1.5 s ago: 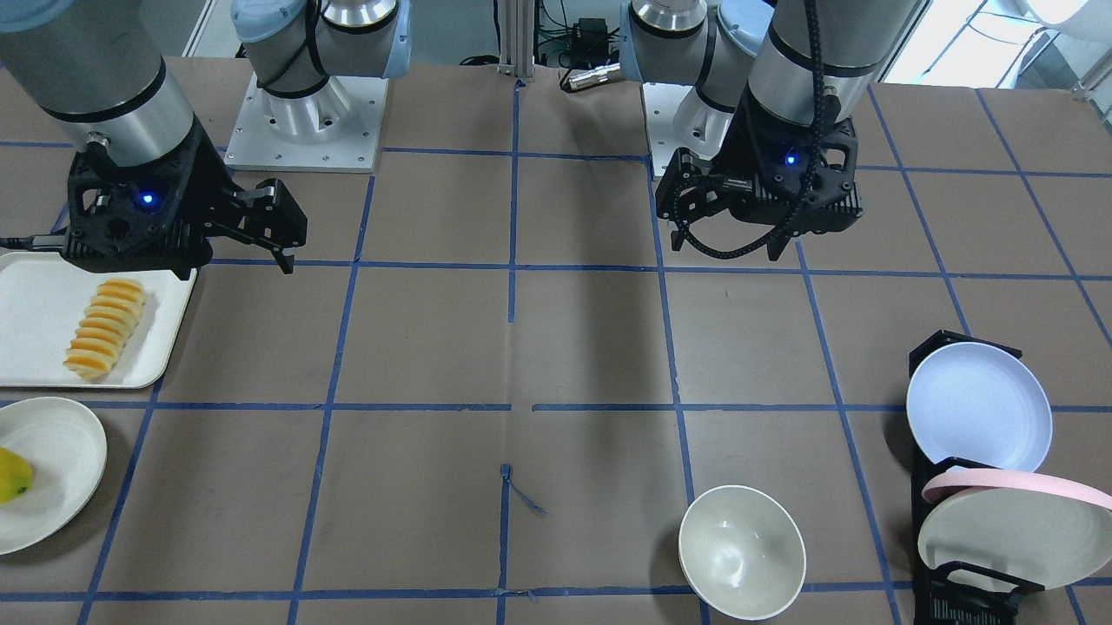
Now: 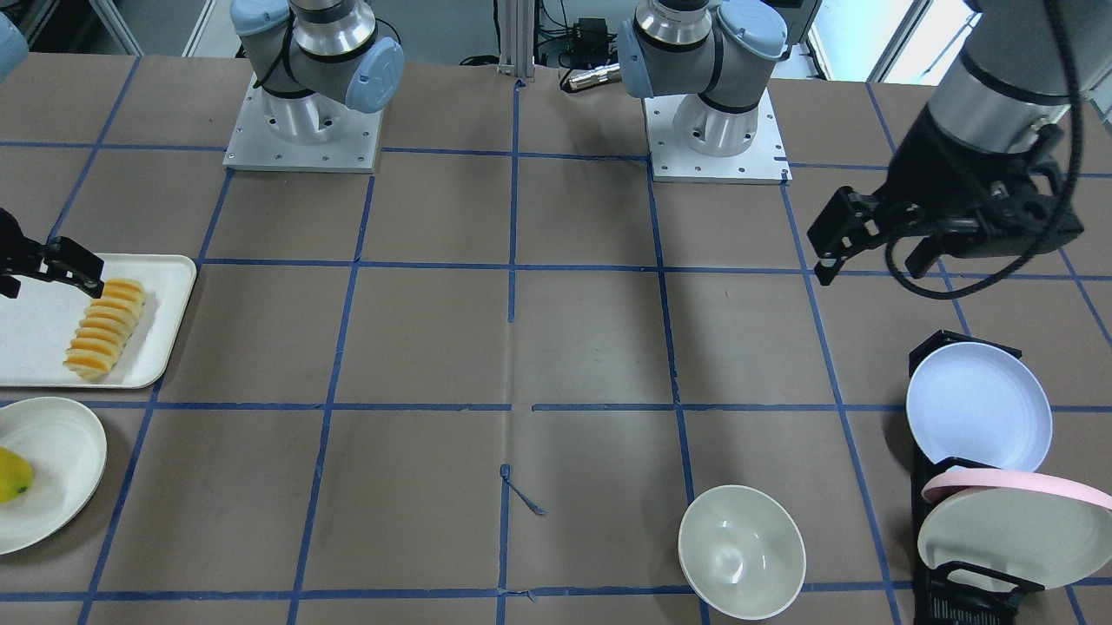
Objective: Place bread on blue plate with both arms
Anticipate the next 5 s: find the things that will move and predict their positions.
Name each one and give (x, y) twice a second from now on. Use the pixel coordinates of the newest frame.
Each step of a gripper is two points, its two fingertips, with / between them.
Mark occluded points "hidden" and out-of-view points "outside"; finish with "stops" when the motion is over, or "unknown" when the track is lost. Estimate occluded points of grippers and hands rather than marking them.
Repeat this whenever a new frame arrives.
ridged golden bread: (104, 328) (104, 328) (104, 328) (104, 328) (99, 332) (79, 324) (55, 310) (110, 295) (165, 280) (226, 293) (290, 324)
light blue plate: (978, 410) (978, 410) (978, 410) (978, 410) (977, 411) (985, 399) (990, 382) (846, 375) (703, 369) (618, 372) (569, 381)
robot's left gripper: (911, 273)/(828, 279) (1045, 273)/(986, 300) (1081, 317)/(1041, 349) (1059, 360)/(1028, 389) (1028, 374)/(1018, 383) (1023, 374)/(1023, 374) (1045, 340)/(1045, 340) (950, 306)/(950, 306) (795, 338)/(795, 338) (636, 387)/(636, 387) (571, 401)/(571, 401)
robot's right gripper: (100, 293)/(23, 292) (133, 322)/(66, 320) (142, 323)/(79, 323) (146, 328)/(85, 329) (122, 339)/(90, 340) (96, 335)/(87, 335) (76, 328)/(76, 328) (62, 321)/(62, 321) (151, 301)/(151, 301) (256, 307)/(256, 307) (322, 337)/(322, 337)

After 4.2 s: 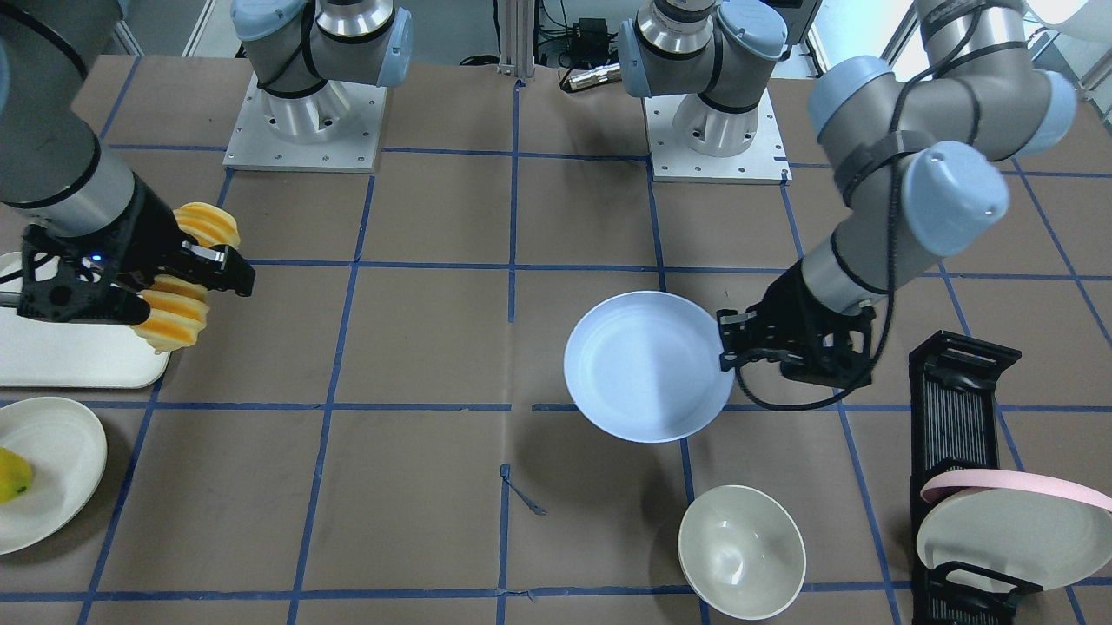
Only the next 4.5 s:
ridged golden bread: (186, 274) (250, 305) (315, 335) (379, 365) (436, 377) (485, 387) stops
light blue plate: (648, 366) (600, 376) (551, 385) (504, 394) stops
robot's left gripper: (729, 363)/(729, 363) (598, 396)/(598, 396) (573, 401)/(566, 399) (639, 371)/(586, 357) (698, 261)/(622, 244) (724, 229)/(644, 214) (730, 229)/(651, 216) stops
robot's right gripper: (208, 299)/(208, 299) (273, 311)/(273, 311) (341, 352)/(341, 352) (389, 376)/(389, 376) (462, 400)/(462, 400) (491, 399)/(491, 399) (510, 389)/(472, 385) (515, 380)/(454, 374) (389, 354)/(317, 348) (280, 261)/(194, 254)

